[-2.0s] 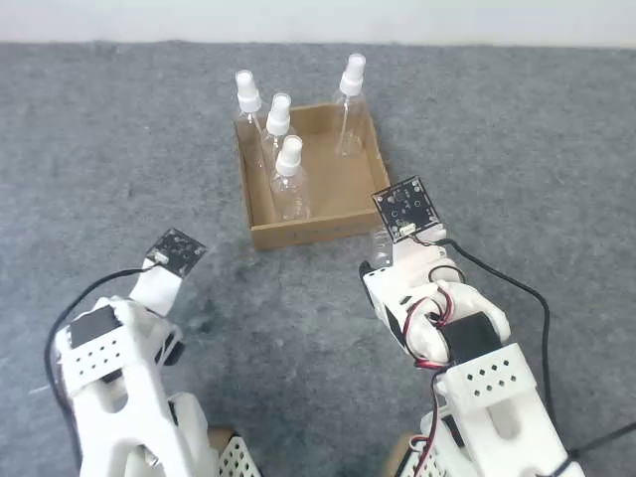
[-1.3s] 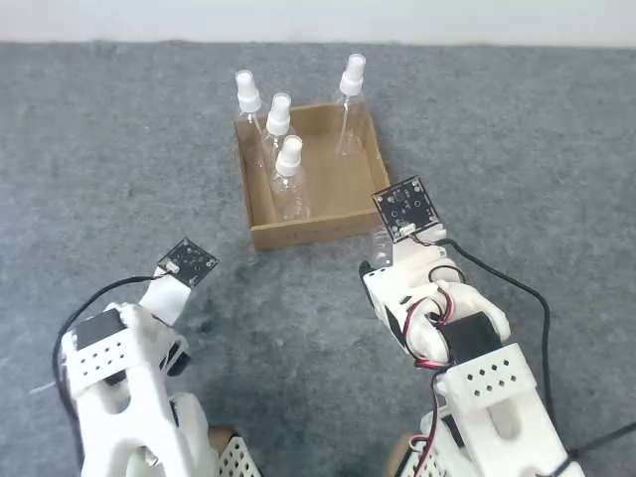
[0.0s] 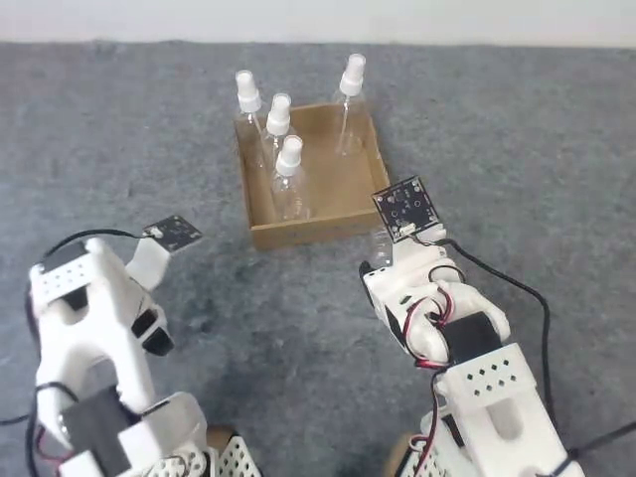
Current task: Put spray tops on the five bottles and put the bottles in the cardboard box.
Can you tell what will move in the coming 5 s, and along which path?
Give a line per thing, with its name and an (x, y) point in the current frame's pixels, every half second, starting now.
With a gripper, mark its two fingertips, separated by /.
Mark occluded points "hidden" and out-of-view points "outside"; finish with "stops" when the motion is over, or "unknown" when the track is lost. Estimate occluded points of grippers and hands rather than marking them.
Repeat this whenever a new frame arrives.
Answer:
white spray top with tube: (107, 362) hidden (99, 350) (92, 339) (81, 315) hidden hidden hidden (132, 211) (133, 225) (128, 226)
left gripper: (117, 345)/(133, 367) (119, 347)/(128, 363) (113, 341)/(121, 355) (101, 324)/(111, 337) (87, 295)/(100, 305) (89, 260)/(105, 265) (96, 223)/(115, 221) (102, 197)/(121, 191) (109, 178)/(128, 172) (110, 183)/(129, 176) (101, 186)/(120, 179)
right gripper: (364, 261)/(401, 249) (364, 261)/(401, 249) (364, 261)/(401, 249) (364, 261)/(401, 249) (364, 261)/(401, 249) (364, 261)/(401, 249) (364, 260)/(402, 247) (363, 256)/(402, 243) (362, 252)/(402, 238) (362, 250)/(401, 236) (352, 252)/(392, 236)

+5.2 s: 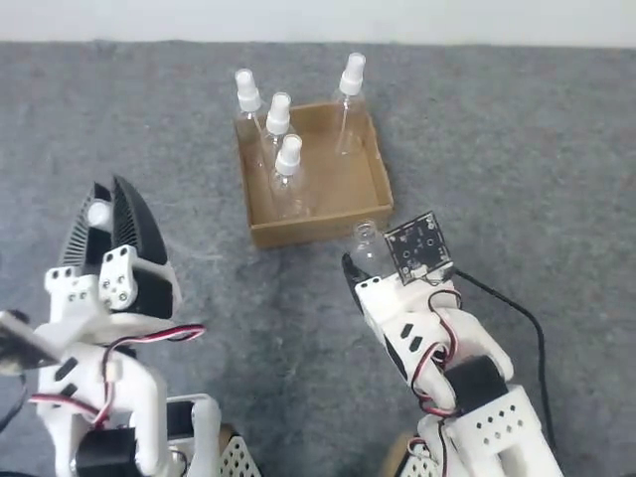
white spray top with tube: (125, 221) (162, 208) (167, 216) (170, 219) (175, 224) (183, 226) (200, 228) (197, 234) (194, 232) (200, 233) (203, 236)
clear plastic bottle: (370, 254) (362, 252) (336, 259) (320, 266) (313, 276) (311, 278) (307, 281) stops
left gripper: (95, 182)/(115, 175) (133, 161)/(155, 156) (138, 168)/(161, 165) (142, 171)/(165, 168) (149, 176)/(171, 173) (159, 177)/(181, 174) (180, 176)/(202, 174) (175, 184)/(197, 182) (171, 183)/(192, 181) (179, 183)/(201, 183) (183, 186)/(206, 185)
right gripper: (346, 253)/(386, 236) (336, 254)/(376, 234) (309, 262)/(346, 235) (291, 270)/(324, 238) (282, 279)/(313, 243) (280, 281)/(309, 244) (276, 286)/(303, 248) stops

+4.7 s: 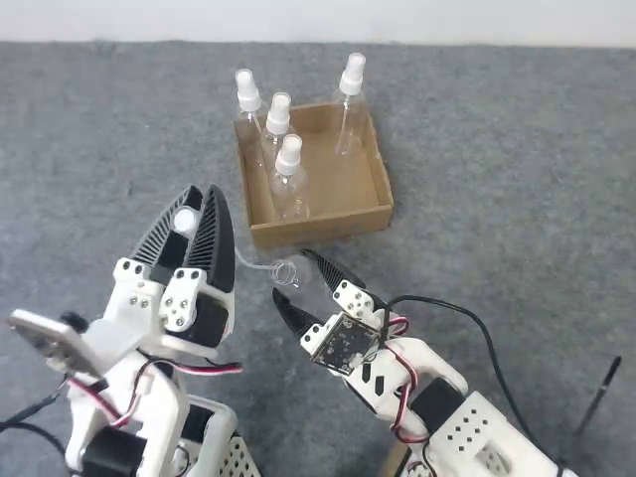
white spray top with tube: (210, 236) (199, 236) (189, 237) (183, 237) (187, 239) (202, 239) (223, 237) (244, 239) (259, 252) (275, 260) (278, 257)
left gripper: (191, 185)/(213, 185) (179, 186)/(201, 185) (166, 187)/(189, 186) (159, 188)/(182, 186) (165, 189)/(187, 187) (182, 189)/(205, 189) (207, 188)/(228, 188) (233, 190)/(254, 192) (243, 197)/(283, 201) (235, 202)/(276, 206) (206, 201)/(237, 200)

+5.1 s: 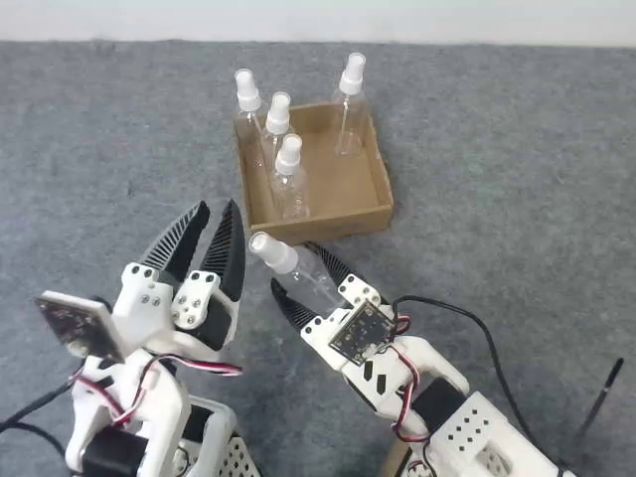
white spray top with tube: (278, 256) (278, 256) (278, 256) (292, 244) (294, 247) (308, 252) (317, 259) (326, 252) (332, 251) (344, 238) (349, 205)
clear plastic bottle: (312, 281) (312, 281) (312, 281) (323, 271) (318, 272) (316, 266) (317, 260) (324, 254) (332, 260) (347, 255) (350, 222)
left gripper: (203, 201)/(232, 199) (209, 204)/(234, 202) (238, 210)/(264, 212) (206, 203)/(232, 202) (227, 213)/(251, 213) (265, 225)/(288, 230) (233, 224)/(256, 226) (148, 223)/(171, 216) (129, 240)/(150, 233) stops
right gripper: (272, 277)/(304, 242) (272, 277)/(304, 242) (272, 277)/(304, 242) (285, 266)/(319, 233) (283, 268)/(316, 235) (285, 267)/(319, 233) (288, 265)/(322, 232) (298, 257)/(333, 227) (304, 261)/(340, 231) (316, 251)/(356, 223) (314, 217)/(363, 187)

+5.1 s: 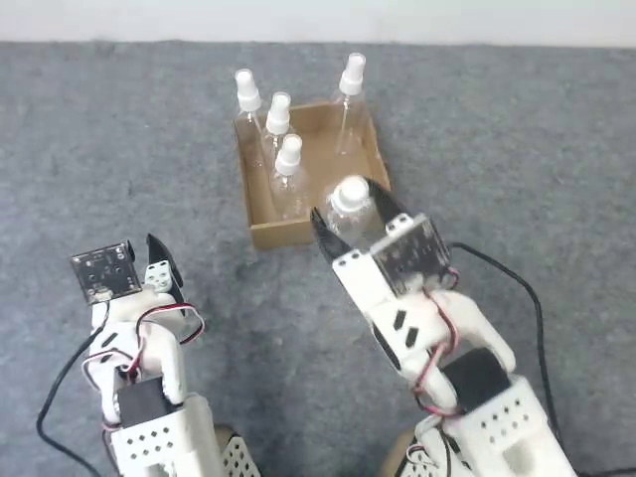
white spray top with tube: (351, 197) (351, 152) (353, 134) (350, 140) (349, 143) (351, 142) (354, 141) (358, 142) (361, 144) stops
clear plastic bottle: (351, 214) (347, 177) (347, 162) (345, 169) (344, 172) (345, 172) (347, 172) (351, 174) (356, 176) stops
right gripper: (314, 208)/(365, 178) (317, 166)/(365, 145) (322, 148)/(367, 134) (322, 155)/(365, 142) (323, 160)/(364, 147) (327, 160)/(366, 148) (329, 161)/(368, 149) (331, 163)/(372, 151) (336, 174)/(381, 161) (342, 184)/(386, 170) (345, 189)/(389, 176)

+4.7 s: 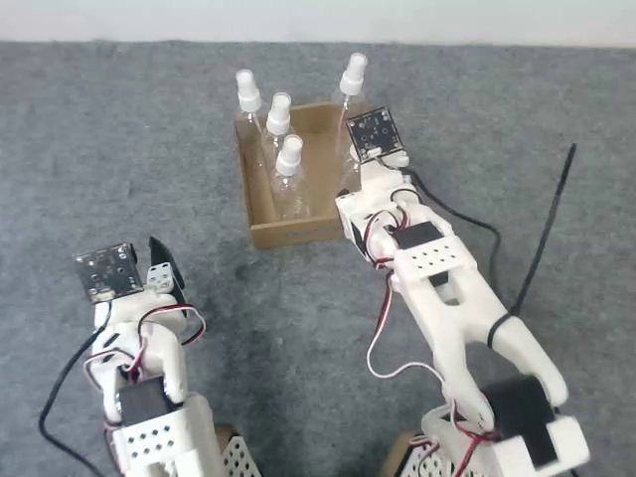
left gripper: (130, 242)/(151, 236) (130, 242)/(151, 236) (130, 242)/(151, 236) (154, 240)/(175, 235) (162, 238)/(183, 233) (169, 242)/(190, 238) (175, 254)/(196, 252) (170, 278)/(190, 275) (165, 297)/(185, 293) stops
right gripper: (344, 189)/(388, 175) (346, 189)/(390, 176) (353, 210)/(395, 197) (373, 254)/(411, 242) (401, 266)/(426, 260) (417, 278)/(434, 277) (417, 292)/(434, 291) (418, 312)/(434, 310) (418, 326)/(434, 324) stops

